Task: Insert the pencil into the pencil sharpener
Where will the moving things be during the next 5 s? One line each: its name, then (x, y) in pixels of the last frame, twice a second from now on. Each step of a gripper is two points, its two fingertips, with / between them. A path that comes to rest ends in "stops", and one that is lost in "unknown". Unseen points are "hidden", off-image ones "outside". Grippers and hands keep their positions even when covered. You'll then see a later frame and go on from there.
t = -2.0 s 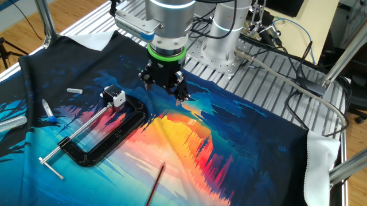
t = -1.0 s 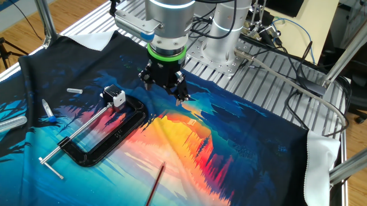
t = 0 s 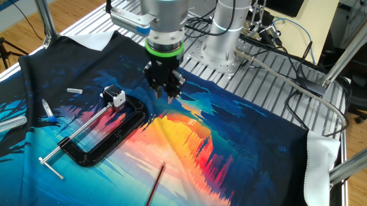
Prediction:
gripper: (171, 100)/(160, 96) (168, 102)/(168, 102) (170, 109)/(170, 109) (172, 117)/(172, 117) (172, 123)/(172, 123) (171, 129)/(171, 129) (171, 135)/(171, 135) (170, 136)/(170, 136) (170, 137)/(170, 137) stops

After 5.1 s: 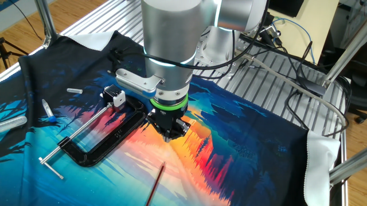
gripper: (168, 140)/(168, 140) (167, 143)/(167, 143) (167, 143)/(167, 143) (168, 143)/(168, 143) (168, 143)/(168, 143) (168, 142)/(168, 142) (168, 151)/(166, 149) (167, 162)/(161, 159) (163, 171)/(157, 168) (162, 180)/(156, 177) (161, 186)/(155, 183)

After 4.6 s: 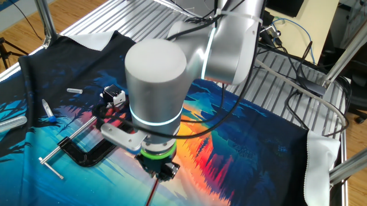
gripper: (162, 180)/(156, 177) (161, 186)/(155, 183) (160, 186)/(155, 183) (158, 185)/(157, 184) (160, 187)/(155, 183) (160, 189)/(155, 185) (160, 191)/(154, 188) (158, 192)/(152, 189) (159, 190)/(153, 187) stops

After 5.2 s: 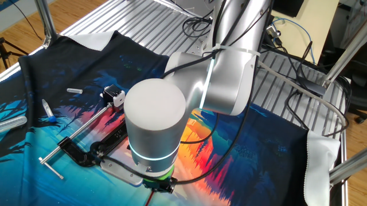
red pencil: (155, 187) (156, 180) (156, 173) (157, 167) (157, 158) (158, 150) (157, 149) (157, 153) (154, 169) (153, 176) (152, 180)
gripper: (157, 189)/(155, 188) (158, 182)/(156, 181) (159, 172)/(157, 171) (161, 163)/(159, 162) (160, 156)/(159, 155) (161, 147)/(159, 146) (161, 144)/(159, 144) (160, 148)/(158, 148) (157, 165)/(156, 164) (156, 171)/(155, 170) (157, 171)/(155, 170)

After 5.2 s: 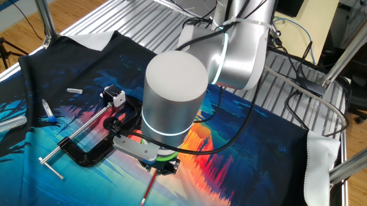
red pencil: (152, 181) (152, 181) (152, 181) hidden hidden (144, 204) (149, 191) (149, 188) (150, 183) stops
gripper: (158, 172)/(153, 170) (159, 172)/(153, 169) (160, 171)/(154, 168) (163, 170)/(157, 168) (162, 167)/(159, 166) (161, 167)/(161, 167) (161, 167)/(161, 167) (162, 167)/(162, 167) (163, 167)/(163, 167) (164, 167)/(163, 167) (165, 174)/(158, 171)

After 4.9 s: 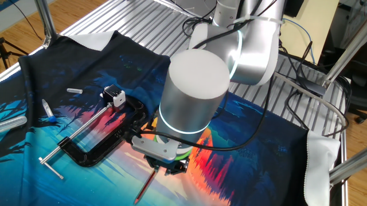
red pencil: (150, 181) (150, 181) (150, 181) (150, 181) (150, 181) (150, 181) (150, 180) (149, 175) (149, 169) (149, 160) (152, 147)
gripper: (166, 173)/(159, 171) (160, 175)/(154, 173) (157, 174)/(152, 171) (158, 173)/(153, 170) (159, 174)/(153, 171) (159, 173)/(154, 171) (158, 172)/(156, 171) (157, 167)/(156, 166) (156, 160)/(155, 159) (156, 156)/(154, 155) (158, 143)/(157, 142)

